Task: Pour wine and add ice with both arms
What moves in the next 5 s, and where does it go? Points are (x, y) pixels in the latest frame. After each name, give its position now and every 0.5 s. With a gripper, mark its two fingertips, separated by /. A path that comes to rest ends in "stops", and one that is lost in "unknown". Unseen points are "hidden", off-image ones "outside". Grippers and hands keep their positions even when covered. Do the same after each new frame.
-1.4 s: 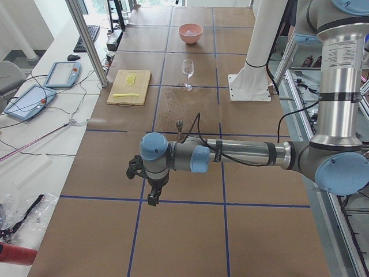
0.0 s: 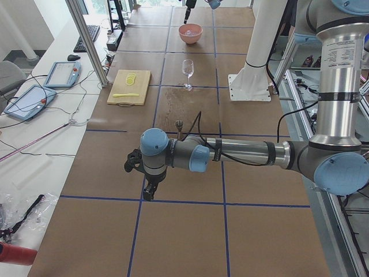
clear ice cube: (189, 33) (189, 33) (189, 33) (189, 33) (189, 33) (186, 31) (183, 30) (181, 34) (180, 41) (181, 47) (184, 52)
robot's right gripper: (185, 25)/(186, 22) (186, 33)/(188, 29) (187, 34)/(189, 31) (188, 34)/(189, 31) (188, 35)/(190, 32) (188, 34)/(189, 33) (185, 31)/(185, 30) (177, 35)/(177, 34) (179, 42)/(179, 41) (181, 51)/(181, 49) (184, 57)/(184, 55)

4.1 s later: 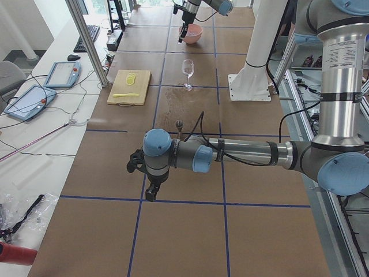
clear ice cube: (179, 43) (182, 48) (185, 54) (188, 59) (188, 65) (188, 70) stops
robot's right gripper: (179, 44)/(179, 42) (181, 53)/(181, 51) (185, 58)/(185, 56) (187, 60)/(187, 58) (188, 60)/(188, 58) (190, 61)/(188, 54) (182, 51)/(181, 45) (171, 34)/(169, 27) (173, 18)/(170, 11) (181, 13)/(179, 5) (189, 12)/(188, 7)

